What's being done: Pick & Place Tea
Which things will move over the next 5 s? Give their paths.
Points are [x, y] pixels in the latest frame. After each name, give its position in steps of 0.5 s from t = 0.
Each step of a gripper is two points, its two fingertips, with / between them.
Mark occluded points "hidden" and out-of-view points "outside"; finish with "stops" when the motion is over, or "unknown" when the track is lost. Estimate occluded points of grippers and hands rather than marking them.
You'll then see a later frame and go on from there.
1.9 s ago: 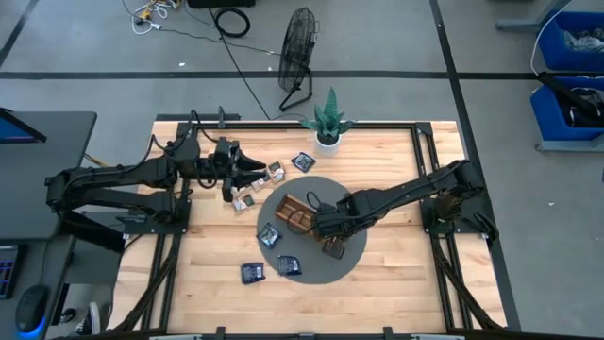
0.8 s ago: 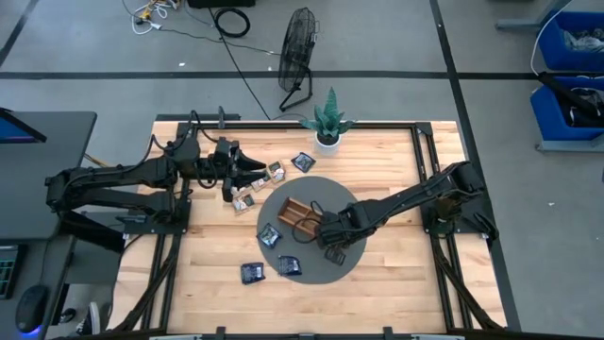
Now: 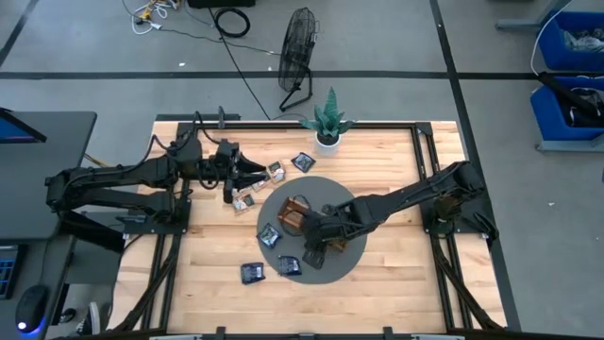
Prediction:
dark blue tea bag: [290, 265] [290, 265] [290, 265] [289, 268] [289, 271] [288, 274] [287, 278] [286, 264] [285, 232] [284, 212] [283, 198]
robot's left gripper: [266, 170]/[266, 178] [265, 177]/[264, 185] [265, 178]/[264, 186] [265, 179]/[264, 186] [265, 179]/[264, 187] [265, 179]/[264, 187] [265, 184]/[262, 192] [259, 183]/[255, 192] [256, 178]/[251, 188] [261, 183]/[257, 195] [269, 179]/[266, 190]
robot's right gripper: [304, 248]/[308, 238] [293, 267]/[296, 257] [295, 276]/[299, 266] [293, 269]/[298, 260] [294, 266]/[297, 261] [297, 268]/[297, 267] [292, 270]/[292, 270] [291, 260]/[291, 260] [290, 218]/[290, 218] [287, 198]/[287, 198] [288, 192]/[288, 192]

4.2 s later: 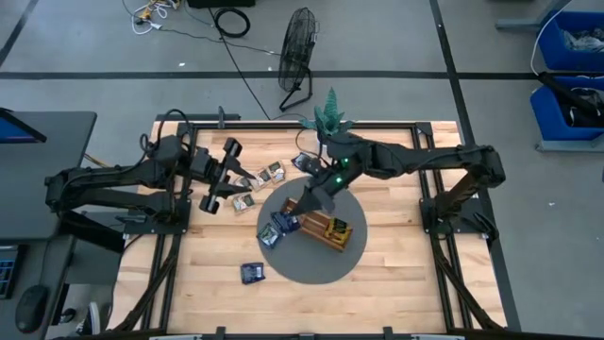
dark blue tea bag: [285, 221] [284, 207] [283, 196] [281, 198] [280, 198] [277, 206] [276, 209] [278, 207] stops
robot's left gripper: [256, 179]/[252, 190] [265, 177]/[262, 188] [271, 180]/[269, 191] [274, 183]/[272, 194] [273, 192]/[272, 193] [272, 201]/[272, 201] [273, 202]/[273, 202] [276, 202]/[276, 202] stops
robot's right gripper: [290, 214]/[290, 214] [288, 196]/[288, 196] [288, 191]/[288, 191] [283, 196]/[283, 196] [281, 190]/[281, 190] [290, 182]/[291, 181] [296, 183]/[298, 180] [291, 188]/[296, 184] [283, 203]/[288, 199] [282, 208]/[287, 205] [285, 207]/[285, 207]

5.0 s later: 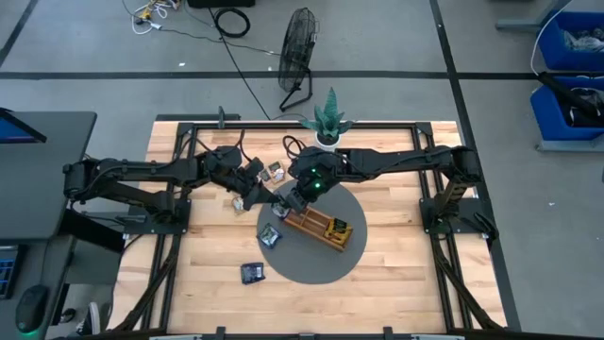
dark blue tea bag: [281, 209] [294, 213] [307, 217] [317, 222] [316, 226] [317, 225] [318, 222] [318, 219] hidden [318, 218] [318, 218]
robot's left gripper: [278, 201]/[278, 201] [278, 199]/[278, 203] [274, 208]/[273, 212] [274, 208]/[273, 212] [274, 208]/[273, 212] [275, 208]/[273, 212] [274, 208]/[273, 212] [267, 219]/[266, 223] [262, 226]/[259, 233] stops
robot's right gripper: [285, 207]/[285, 207] [301, 200]/[301, 200] [315, 207]/[315, 207] [317, 215]/[317, 215] [318, 216]/[318, 216] [319, 221]/[320, 220] [318, 220]/[323, 214] [299, 220]/[302, 214] [287, 231]/[292, 228] [279, 252]/[285, 252] [278, 250]/[283, 252]

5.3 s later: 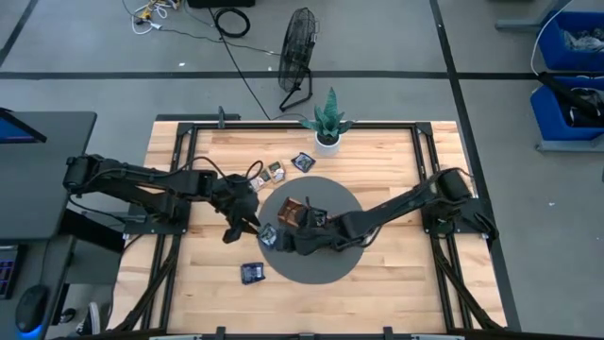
dark blue tea bag: [269, 235] [269, 235] [269, 235] [269, 235] [269, 235] [271, 235] [273, 236] [275, 239] [277, 240] [283, 235] [284, 241]
robot's left gripper: [259, 226]/[257, 233] [257, 230]/[258, 237] [258, 234]/[261, 239] [257, 232]/[261, 235] [254, 238]/[259, 242] [255, 239]/[259, 243] [258, 238]/[262, 241] [263, 238]/[263, 238] [265, 240]/[265, 240] [270, 238]/[270, 238] [269, 244]/[269, 244]
robot's right gripper: [276, 242]/[281, 243] [304, 207]/[307, 206] [322, 195]/[325, 194] [325, 193]/[328, 191] [325, 193]/[328, 192] [325, 193]/[328, 192] [325, 193]/[328, 191] [325, 193]/[328, 191] [324, 195]/[326, 193] [308, 210]/[309, 208] [296, 229]/[298, 219]

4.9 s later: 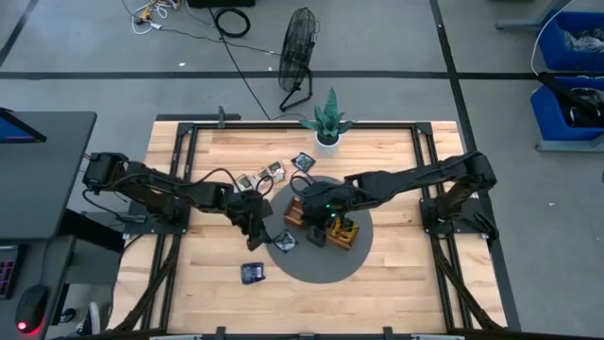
dark blue tea bag: [284, 241] [284, 239] [284, 238] [286, 236] [291, 228] [294, 216] [295, 201] [295, 192] [294, 199] [289, 215] [287, 221]
robot's left gripper: [270, 243]/[270, 243] [269, 244]/[269, 244] [270, 241]/[270, 241] [270, 238]/[270, 238] [274, 235]/[274, 237] [289, 215]/[286, 223] [292, 192]/[290, 201] [292, 191]/[290, 199] [291, 198]/[291, 198] [284, 220]/[284, 220] [280, 225]/[280, 225]
robot's right gripper: [299, 227]/[301, 220] [294, 239]/[297, 224] [287, 240]/[290, 227] [287, 239]/[288, 233] [290, 235]/[290, 234] [302, 198]/[302, 198] [303, 191]/[303, 191] [296, 191]/[296, 191] [295, 194]/[296, 193] [309, 213]/[310, 209] [295, 213]/[297, 210]

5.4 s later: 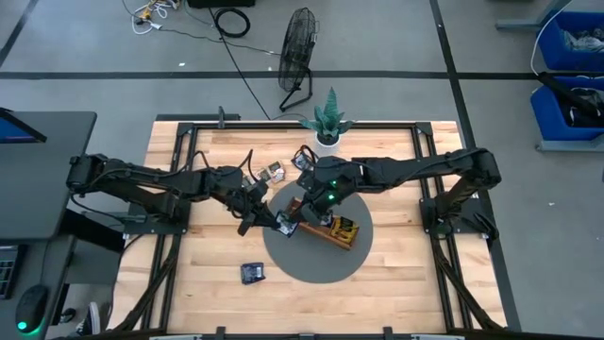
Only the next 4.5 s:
dark blue tea bag: [286, 223] [285, 225] [281, 230] [285, 227] [289, 224] [296, 217] [306, 219] [317, 223] [322, 221] [323, 219]
robot's left gripper: [280, 226]/[280, 226] [278, 229]/[278, 229] [275, 234]/[275, 234] [279, 229]/[279, 229] [279, 227]/[279, 227] [280, 217]/[278, 222] [279, 211]/[277, 218] [262, 199]/[262, 205] stops
robot's right gripper: [288, 221]/[290, 217] [291, 222]/[292, 219] [288, 219]/[290, 214] [290, 223]/[292, 219] [291, 222]/[291, 222] [300, 217]/[300, 217] [313, 218]/[313, 218] [320, 227]/[320, 227] [325, 218]/[325, 218] [326, 218]/[326, 218]

